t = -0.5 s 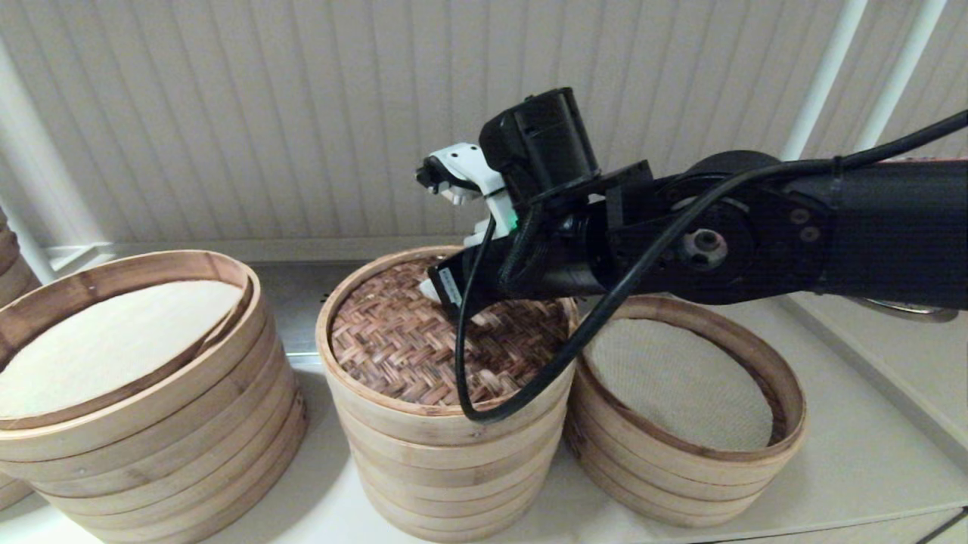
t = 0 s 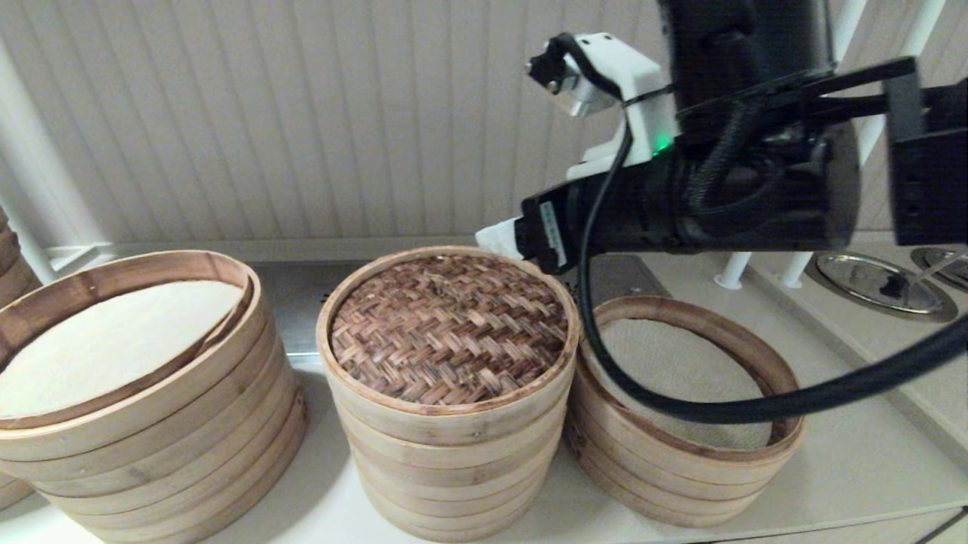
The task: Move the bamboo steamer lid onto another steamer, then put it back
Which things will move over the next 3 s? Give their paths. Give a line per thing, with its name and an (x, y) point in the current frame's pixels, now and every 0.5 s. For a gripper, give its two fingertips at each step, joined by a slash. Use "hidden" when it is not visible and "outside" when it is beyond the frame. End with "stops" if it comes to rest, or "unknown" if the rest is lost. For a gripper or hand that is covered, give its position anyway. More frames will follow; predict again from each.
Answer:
robot's right gripper: (493, 242)/(560, 210) (762, 232)/(766, 230) outside outside outside outside outside

